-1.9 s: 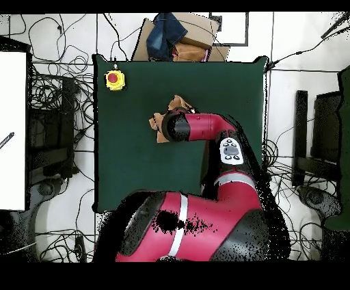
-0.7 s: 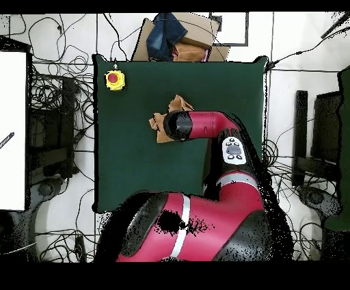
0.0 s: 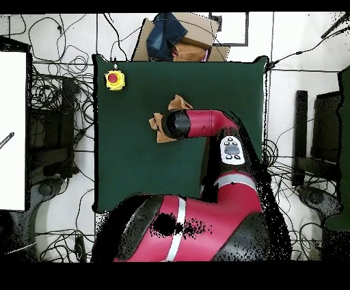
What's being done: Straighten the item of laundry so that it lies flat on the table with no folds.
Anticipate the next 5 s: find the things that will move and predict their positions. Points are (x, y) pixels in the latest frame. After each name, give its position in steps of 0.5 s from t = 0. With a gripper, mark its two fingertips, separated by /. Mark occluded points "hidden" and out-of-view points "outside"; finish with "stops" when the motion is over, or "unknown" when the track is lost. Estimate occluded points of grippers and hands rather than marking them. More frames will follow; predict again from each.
gripper: (185, 115)/(185, 115) (176, 115)/(186, 113) (176, 114)/(186, 111) (177, 114)/(186, 112) (175, 117)/(185, 115) (174, 119)/(183, 117) (174, 117)/(183, 115) (175, 116)/(184, 114) (178, 107)/(187, 105) (182, 103)/(192, 101) (181, 104)/(191, 102)

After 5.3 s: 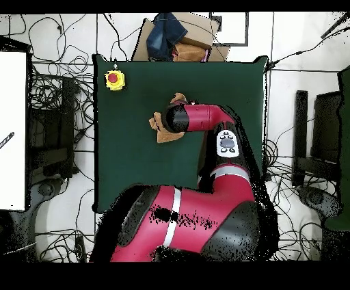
tan towel: (173, 119) (173, 119) (173, 119) (173, 119) (173, 119) (173, 119) (173, 119) (174, 118) (176, 117) (177, 120) (176, 126)
gripper: (181, 105)/(190, 103) (180, 106)/(190, 104) (180, 106)/(189, 105) (180, 106)/(189, 104) (180, 106)/(189, 105) (185, 105)/(185, 105) (185, 104)/(185, 104) (186, 106)/(186, 106) (193, 107)/(193, 107) (196, 118)/(196, 118) (185, 128)/(185, 128)

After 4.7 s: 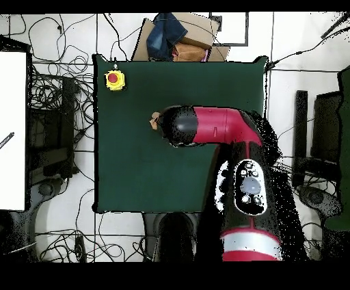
tan towel: (177, 124) (174, 127) (170, 126) (174, 131) (170, 137) (165, 136) (164, 139) (154, 143) (148, 148) (151, 152) (159, 153)
gripper: (194, 122)/(194, 122) (176, 133)/(176, 133) (173, 129)/(173, 129) (170, 130)/(170, 130) (166, 137)/(166, 137) (163, 137)/(163, 137) (157, 140)/(157, 140) (135, 145)/(135, 145) (128, 147)/(128, 147) (127, 147)/(127, 147) (151, 142)/(151, 142)

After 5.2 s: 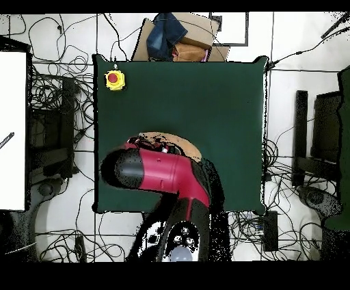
tan towel: (165, 153) (171, 154) (170, 156) (170, 157) (171, 158) (171, 160) (174, 167) (170, 178) (167, 184) stops
gripper: (159, 143)/(159, 143) (165, 153)/(165, 153) (158, 157)/(158, 157) (158, 162)/(158, 162) (161, 172)/(161, 172) (179, 178)/(179, 178) (184, 194)/(184, 194) (172, 213)/(172, 213) (165, 224)/(165, 224) (168, 208)/(168, 208) (172, 201)/(172, 201)

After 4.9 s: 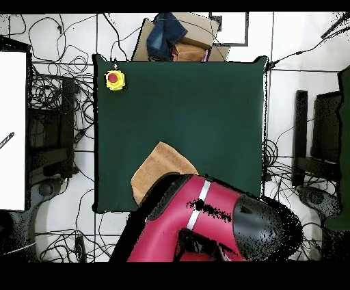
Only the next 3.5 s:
gripper: (172, 201)/(172, 201) (174, 199)/(174, 199) (174, 206)/(174, 206) (180, 211)/(180, 211) (180, 211)/(189, 213) (181, 210)/(190, 213) (178, 220)/(188, 223) (173, 228)/(183, 231)

